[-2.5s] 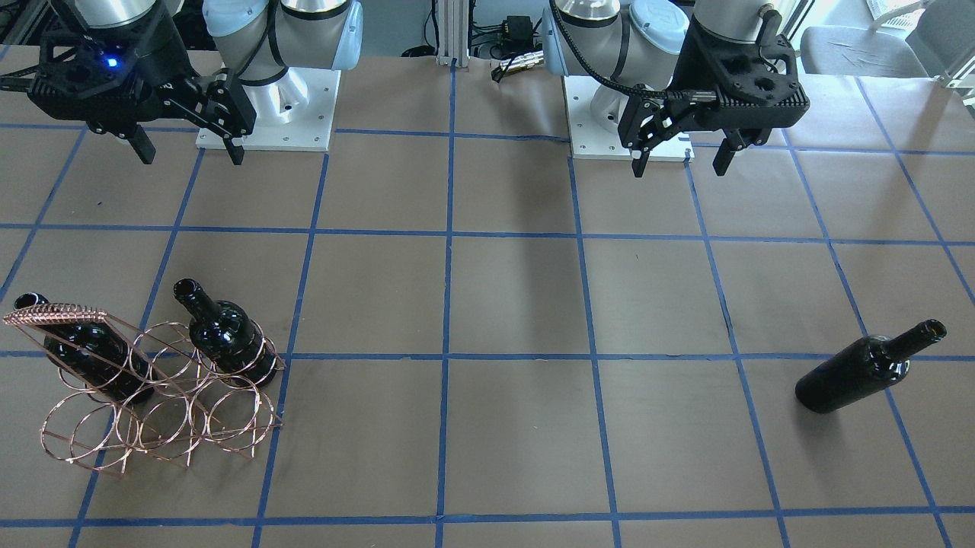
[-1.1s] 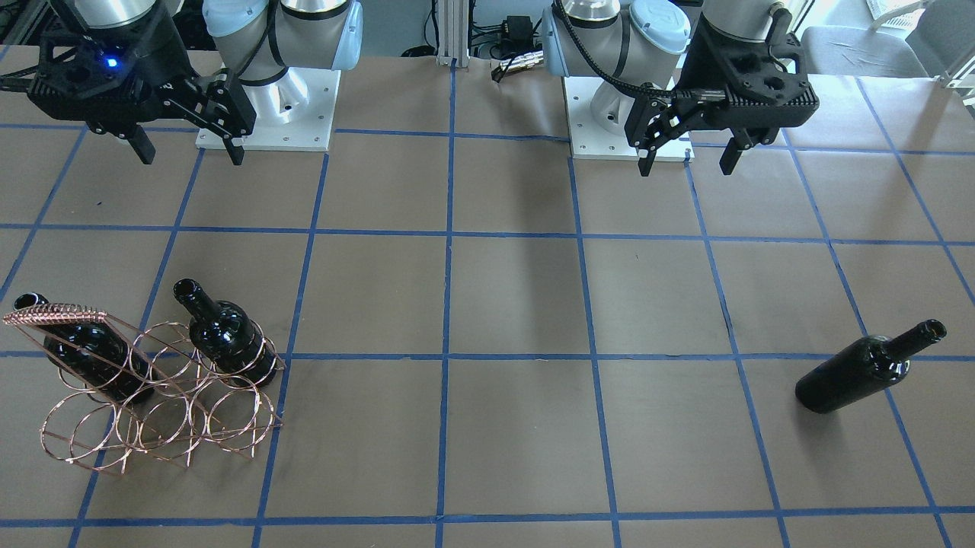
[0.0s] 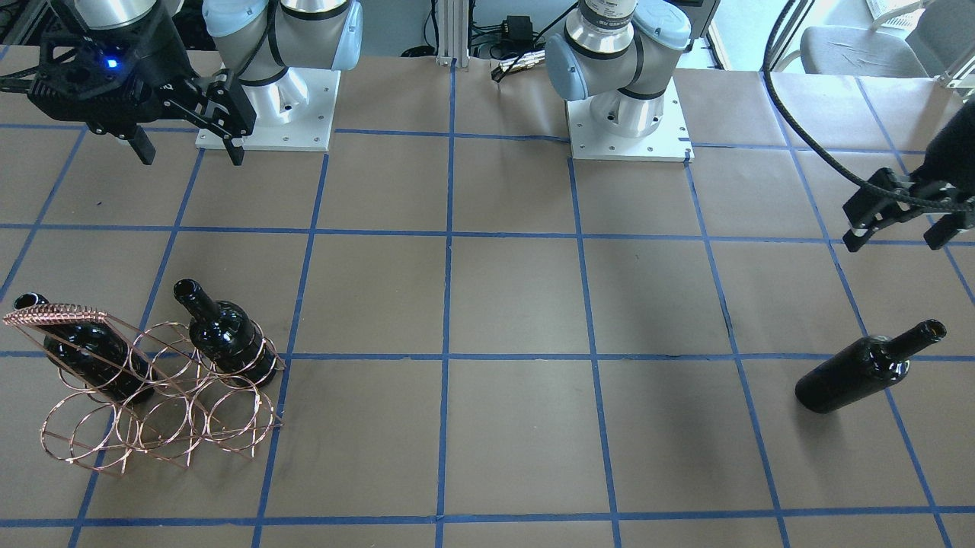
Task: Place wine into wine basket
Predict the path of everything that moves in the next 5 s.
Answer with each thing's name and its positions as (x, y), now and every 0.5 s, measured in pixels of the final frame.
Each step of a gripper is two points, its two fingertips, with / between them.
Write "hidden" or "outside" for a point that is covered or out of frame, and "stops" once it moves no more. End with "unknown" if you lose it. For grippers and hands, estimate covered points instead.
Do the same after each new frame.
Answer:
dark wine bottle: (861, 370) (861, 370) (861, 370) (861, 370) (861, 370) (861, 370) (861, 370) (860, 369) (822, 358) (771, 345) (721, 332)
robot's left gripper: (925, 243)/(850, 246) outside/(907, 292) (968, 312)/(902, 312) (948, 330)/(892, 330) (932, 335)/(888, 335) (928, 348)/(891, 348) (927, 345)/(892, 346) (921, 342)/(889, 342) (912, 337)/(891, 336) (862, 330)/(838, 330) (743, 293)/(720, 293)

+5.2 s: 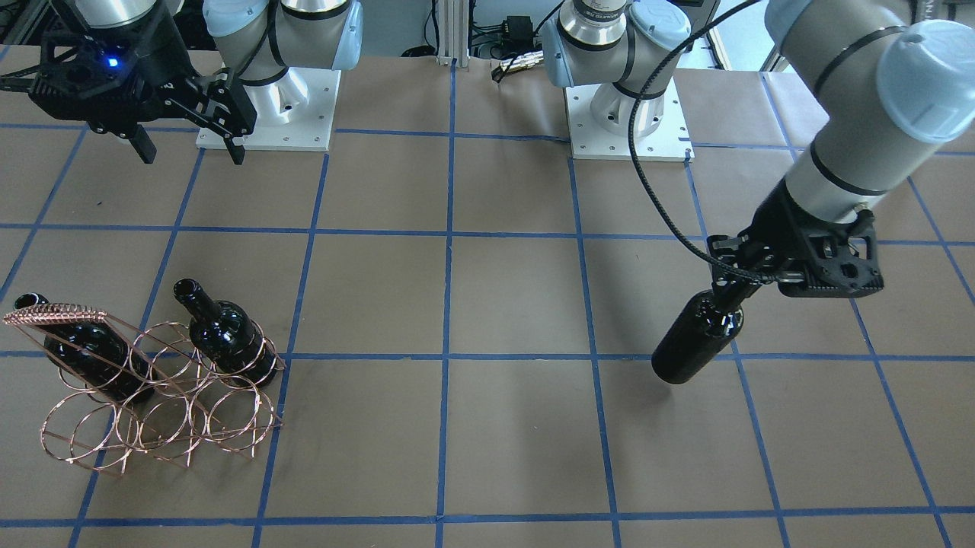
dark wine bottle: (704, 327) (649, 299) (595, 270) (540, 241) (533, 233) (530, 227) stops
robot's left gripper: (711, 280)/(688, 280) (626, 248)/(603, 247) (571, 214)/(549, 212) (555, 203)/(534, 201) (553, 199)/(532, 197) (547, 195)/(527, 192) (562, 191)/(516, 186) (614, 197)/(545, 193) (737, 212)/(667, 222) (819, 207)/(749, 219) (825, 202)/(754, 212)
robot's right gripper: (238, 164)/(155, 163) (238, 164)/(155, 163) (238, 164)/(155, 163) (238, 164)/(155, 163) (238, 164)/(155, 163) (238, 163)/(155, 163) (238, 163)/(156, 162) (245, 157)/(161, 157) (310, 148)/(226, 153) (469, 151)/(398, 153) (575, 160)/(511, 156)

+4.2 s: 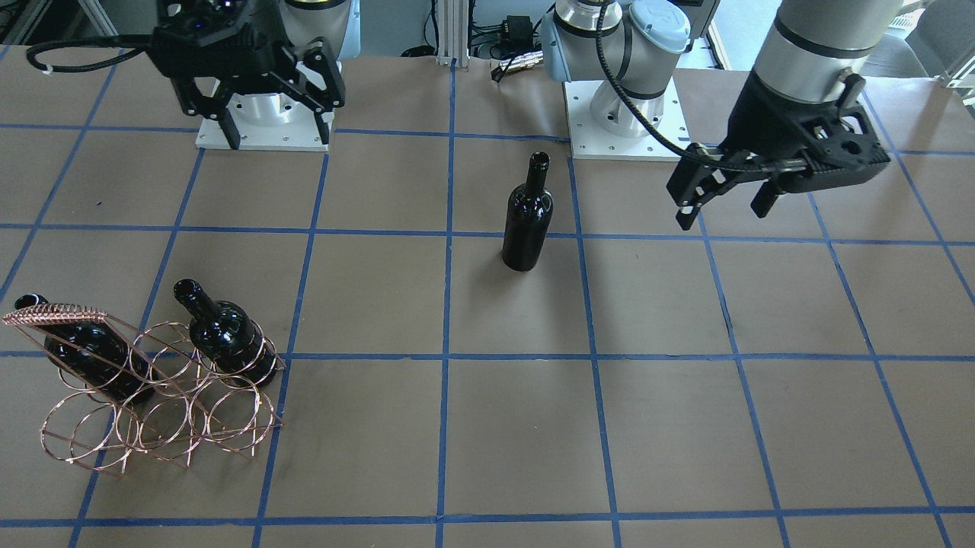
dark wine bottle: (527, 221) (527, 221) (527, 221) (527, 221) (527, 221) (527, 221) (527, 221) (527, 221) (516, 216) (491, 206) (466, 195)
robot's left gripper: (778, 213)/(710, 226) (826, 205)/(755, 216) (824, 199)/(753, 209) (824, 194)/(753, 204) (833, 187)/(764, 200) (832, 186)/(764, 199) (829, 186)/(761, 199) stops
robot's right gripper: (362, 142)/(283, 147) (525, 159)/(458, 158) (582, 164)/(520, 159) (564, 168)/(506, 162) (552, 170)/(506, 166) (555, 175)/(514, 174) (553, 179)/(514, 178) (549, 182)/(517, 182) (544, 184)/(524, 184) (535, 179)/(514, 179) (435, 150)/(411, 148)

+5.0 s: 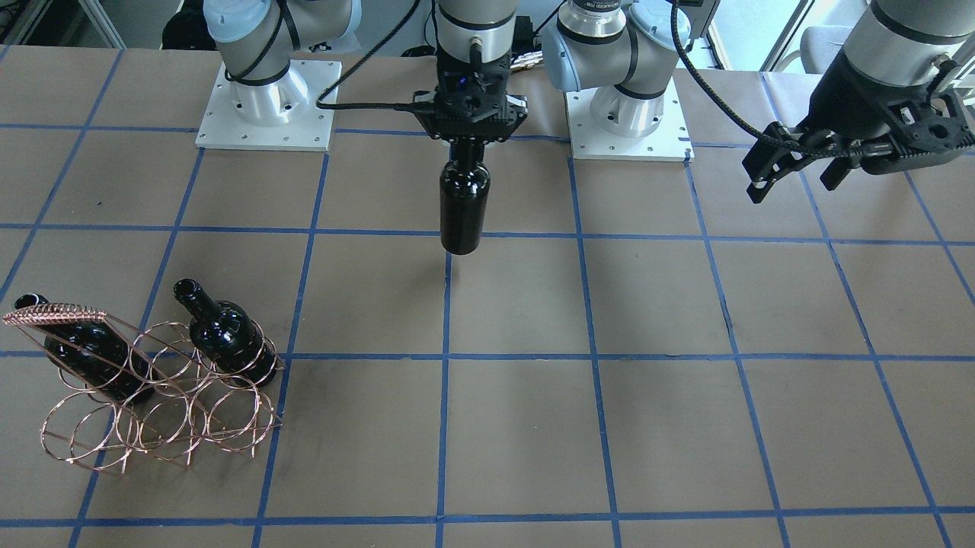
dark wine bottle: (465, 195) (346, 191) (251, 201) (203, 239) (155, 276) (130, 295) (126, 297) (122, 300) (124, 309) (126, 318) (132, 327)
robot's left gripper: (821, 187)/(754, 199) (794, 186)/(726, 196) (743, 176)/(671, 183) (734, 171)/(662, 177) stops
robot's right gripper: (426, 149)/(402, 147) (286, 146)/(258, 146) (184, 153)/(155, 153) (131, 188)/(100, 188) (117, 239)/(86, 240) (114, 260)/(83, 264) (108, 269)/(76, 274) (95, 263)/(62, 268) (89, 285)/(55, 290) (92, 289)/(59, 293) (98, 295)/(66, 299)

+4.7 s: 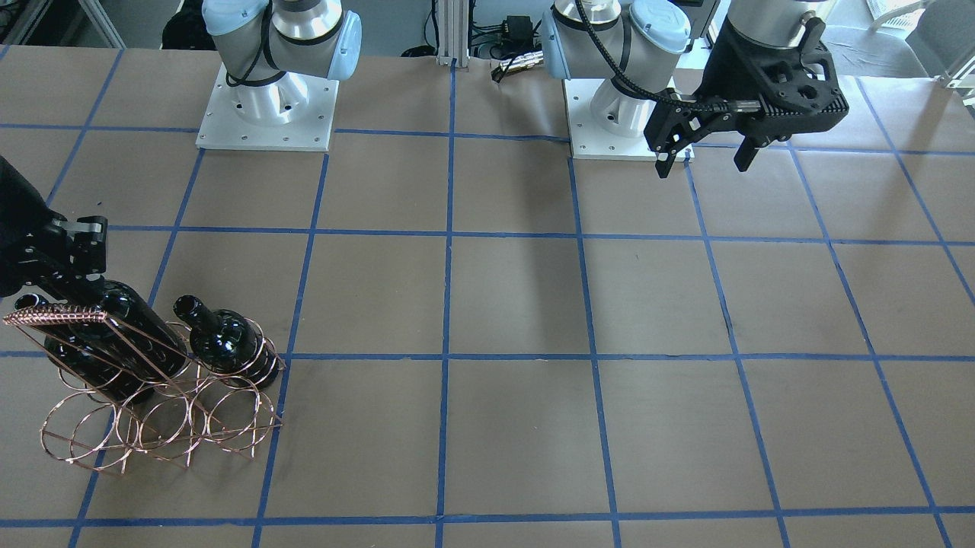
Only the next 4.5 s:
dark wine bottle: (126, 323) (137, 331) (148, 337) (155, 339) stops
robot's right gripper: (95, 290)/(62, 294) (107, 307)/(76, 311) (128, 316)/(99, 320) (142, 317)/(111, 322) (150, 303)/(68, 315) (169, 207)/(74, 217) (249, 173)/(158, 172) (266, 172)/(178, 170) (268, 161)/(181, 160) (266, 155)/(179, 153)

